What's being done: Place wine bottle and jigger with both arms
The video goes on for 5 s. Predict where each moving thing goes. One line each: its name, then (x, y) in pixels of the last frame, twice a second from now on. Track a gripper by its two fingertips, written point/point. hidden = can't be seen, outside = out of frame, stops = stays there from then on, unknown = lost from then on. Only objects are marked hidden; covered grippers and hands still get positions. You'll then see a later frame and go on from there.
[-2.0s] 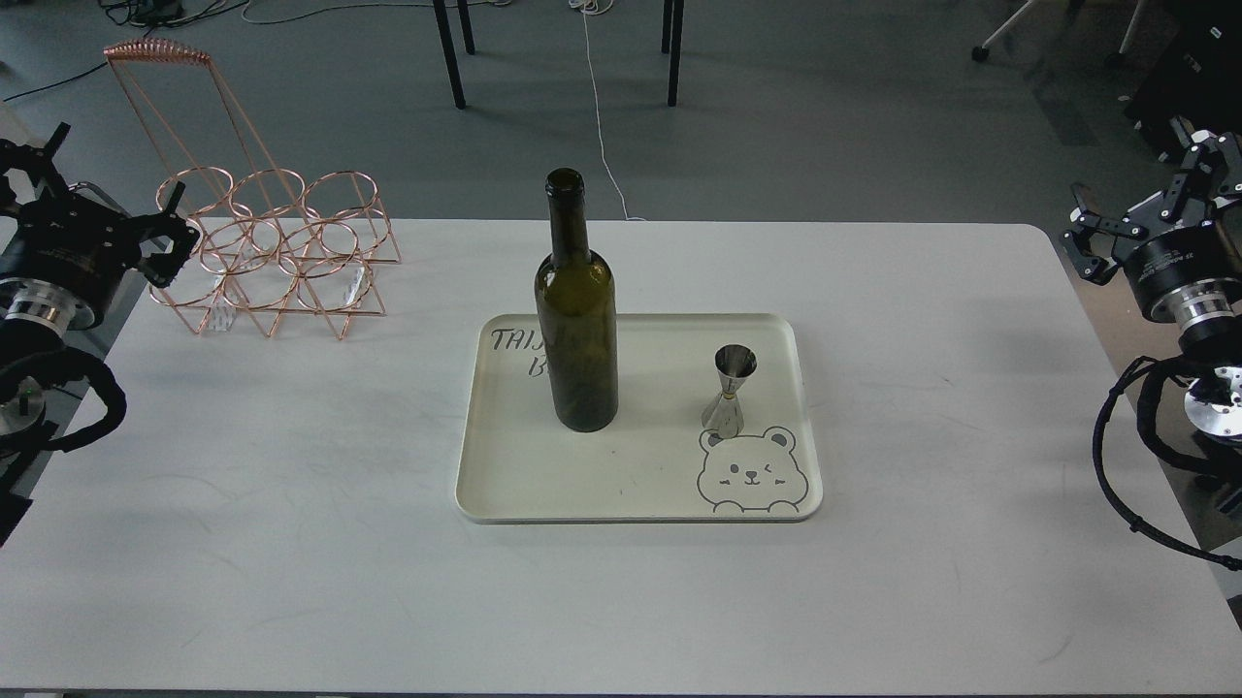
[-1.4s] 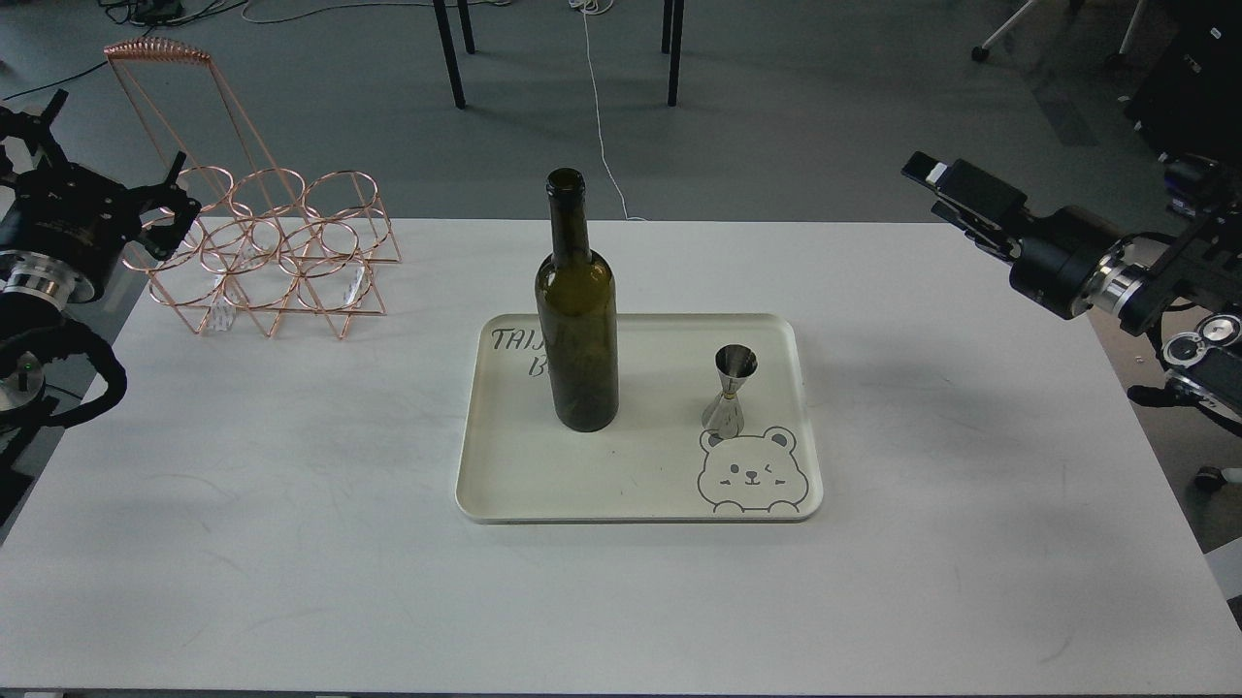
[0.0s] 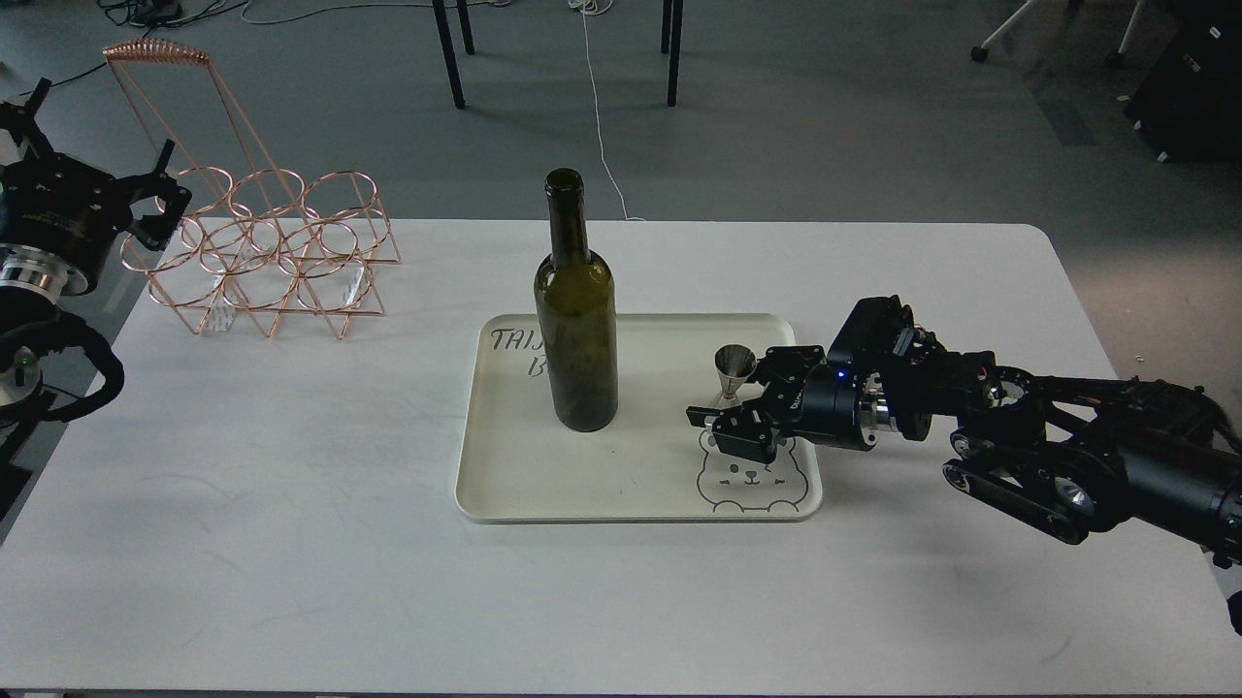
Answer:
steel jigger: (730, 390) (719, 401) (728, 393) (766, 365) (871, 353) (972, 349) (991, 372) (977, 390) stops
robot's left gripper: (42, 82)/(157, 133) (40, 82)/(155, 133) (39, 81)/(153, 133) (25, 72)/(141, 124) (32, 68)/(148, 121) (47, 69)/(161, 122) (53, 66)/(166, 120) (52, 64)/(165, 119) (48, 61)/(161, 116) (43, 43)/(153, 115) (258, 39)/(286, 130)
robot's right gripper: (689, 413)/(718, 373) (693, 410)/(702, 396) (696, 403)/(701, 395) (738, 350)/(741, 345) (847, 275)/(852, 271) (942, 314)/(948, 311) (961, 343)/(972, 339) (943, 363)/(972, 352) (941, 391)/(1000, 367) (1083, 305)/(1154, 288) (1131, 35)/(1159, 83)

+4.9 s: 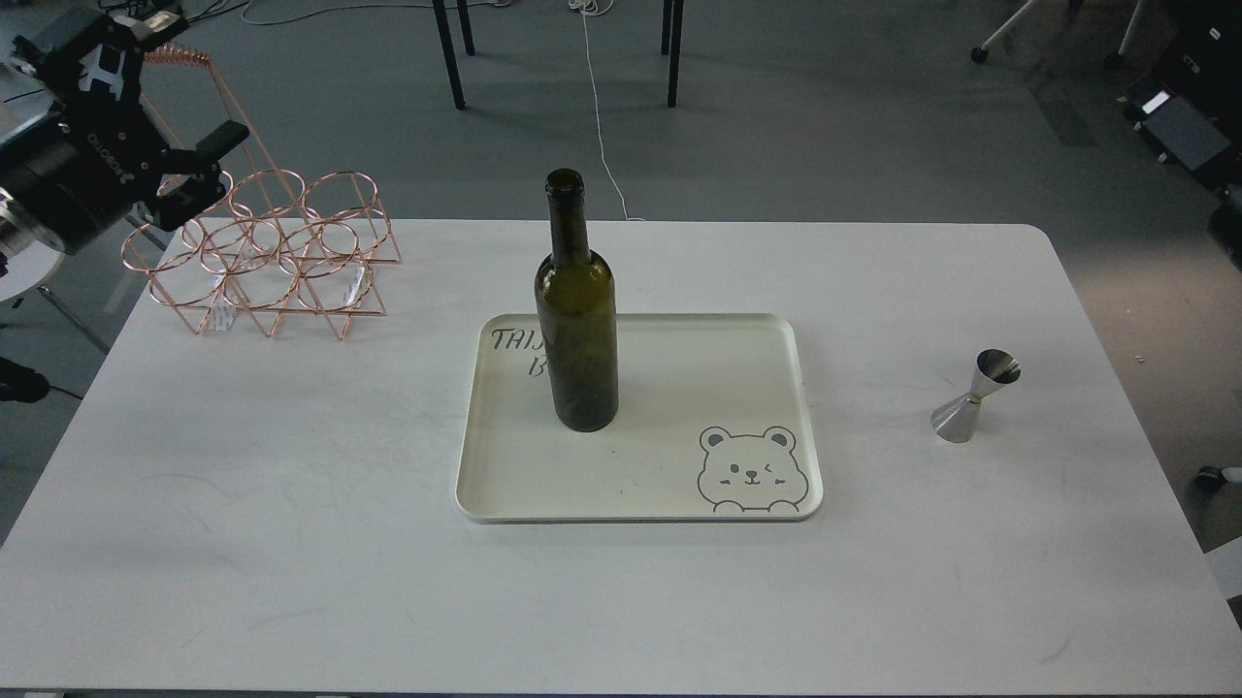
dark green wine bottle: (576, 320) (576, 320) (576, 320) (576, 319) (574, 318) (452, 205) (301, 138) (268, 138) (292, 171) (304, 210) (302, 220)
robot's left gripper: (192, 15)/(246, 115) (446, 208)/(395, 210) (564, 258)/(503, 215) (610, 239)/(561, 209) (591, 196)/(583, 191) (456, 44)/(448, 40) outside outside (280, 26)/(257, 21) (299, 78)/(245, 69) outside/(152, 16)
robot's right gripper: (1136, 65)/(1175, 102) outside/(1185, 71) outside/(1202, 60) outside/(1203, 56) outside/(1202, 60) outside/(1204, 54) outside/(1201, 48) stops

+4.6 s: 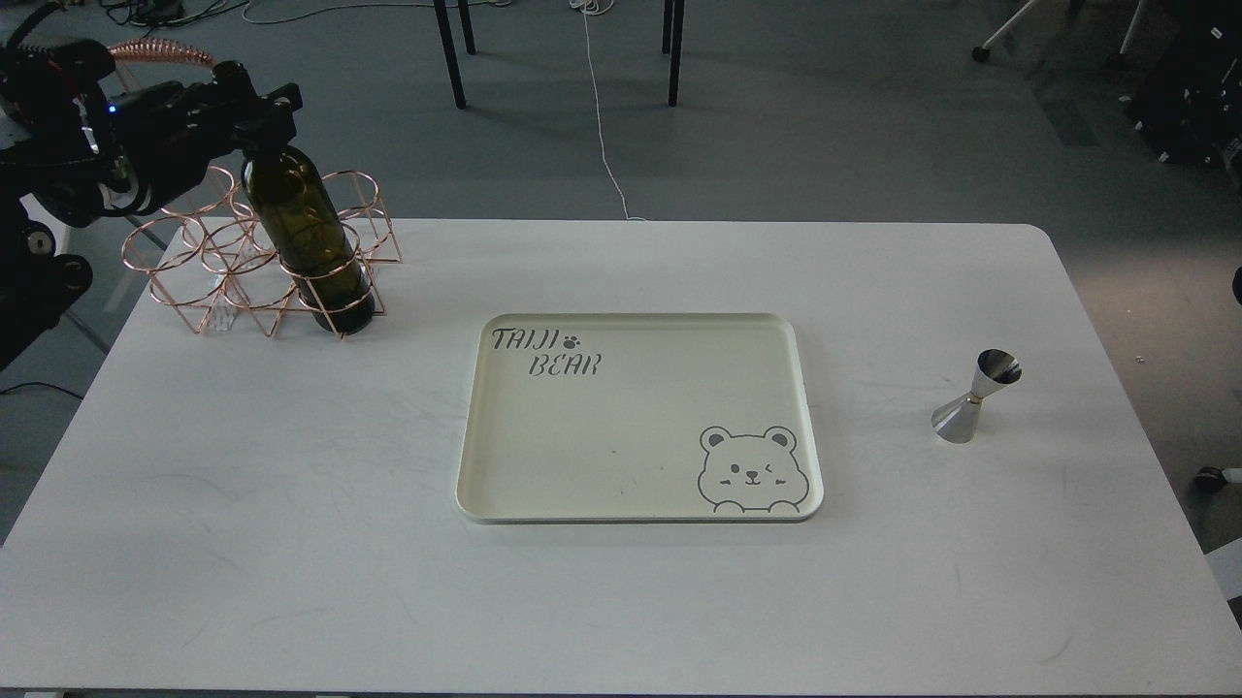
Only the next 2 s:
robot's left gripper: (296, 83)/(235, 75) outside outside outside/(76, 115) unknown
robot's right gripper: outside/(1194, 46) outside/(1205, 46) outside/(1238, 71) outside/(1196, 159) unknown

